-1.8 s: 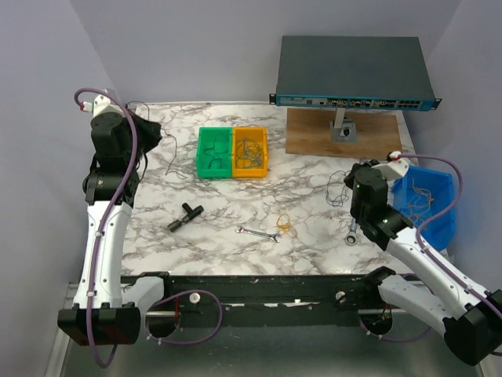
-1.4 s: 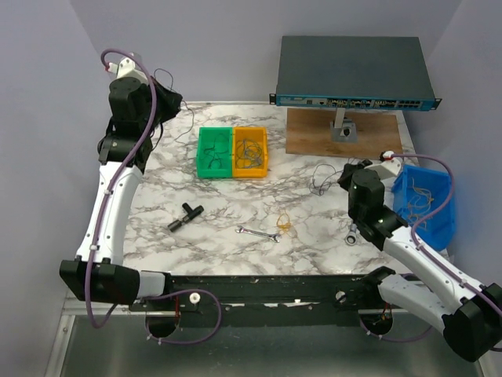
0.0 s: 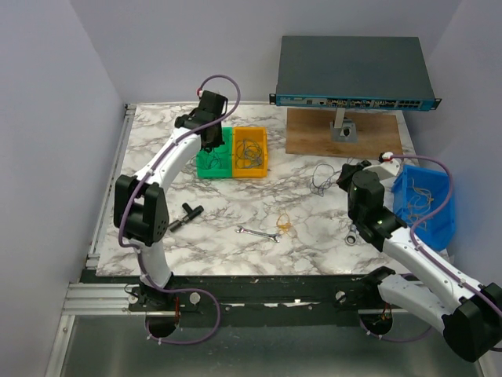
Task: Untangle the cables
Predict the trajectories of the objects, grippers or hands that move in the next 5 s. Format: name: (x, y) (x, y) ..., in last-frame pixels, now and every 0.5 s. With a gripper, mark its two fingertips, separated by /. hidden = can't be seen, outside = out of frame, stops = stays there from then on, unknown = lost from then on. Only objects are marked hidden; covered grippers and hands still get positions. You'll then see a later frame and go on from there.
looped black cable: (322, 179) (322, 179) (318, 180) (315, 181) (315, 181) (282, 163) (247, 148) (222, 145) (209, 144) (212, 149) (211, 154)
robot's left gripper: (212, 143)/(212, 143) (213, 144)/(214, 144) (198, 128)/(217, 127) (199, 160)/(211, 157) (207, 154)/(213, 153) (221, 140)/(221, 140) (207, 145)/(217, 142) (173, 183)/(185, 174) stops
robot's right gripper: (347, 165)/(347, 165) (347, 165)/(348, 165) (337, 163)/(337, 163) (333, 166)/(333, 166) (333, 166)/(333, 166) (311, 153)/(311, 153) (255, 125)/(255, 125) (218, 118)/(218, 118) (223, 116)/(223, 116) (217, 124)/(217, 124) (217, 154)/(217, 154)

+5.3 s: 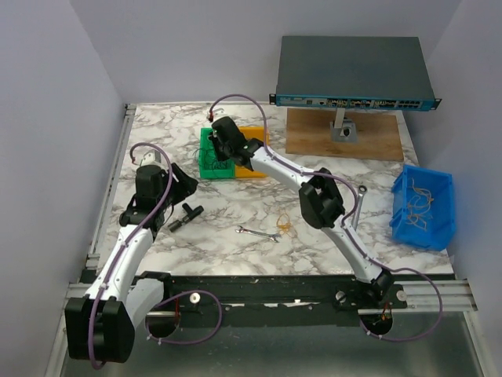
small yellow cable: (284, 223) (284, 223) (284, 223) (284, 223) (284, 223) (284, 223) (283, 220) hidden hidden hidden (421, 193)
robot's left gripper: (183, 187)/(196, 180) (194, 187)/(210, 179) (207, 178)/(219, 172) (213, 164)/(215, 163) (215, 156)/(215, 156) (215, 142)/(218, 142) (200, 146)/(219, 141) (203, 178)/(225, 173) (205, 186)/(227, 182) (192, 188)/(216, 183) (169, 190)/(196, 186)
robot's right gripper: (215, 153)/(219, 151) (214, 135)/(234, 127) (261, 176)/(280, 169) (286, 209)/(301, 204) (283, 220)/(302, 215) (281, 231)/(299, 227) (290, 219)/(290, 219) (365, 175)/(365, 175) (431, 178)/(443, 199) (408, 143)/(429, 165) (357, 166)/(375, 174)

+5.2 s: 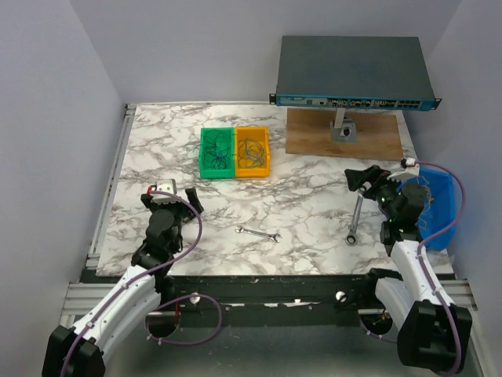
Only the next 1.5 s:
robot's left gripper: (165, 190)/(194, 187) (156, 188)/(183, 185) (151, 173)/(176, 169) (148, 173)/(175, 168)

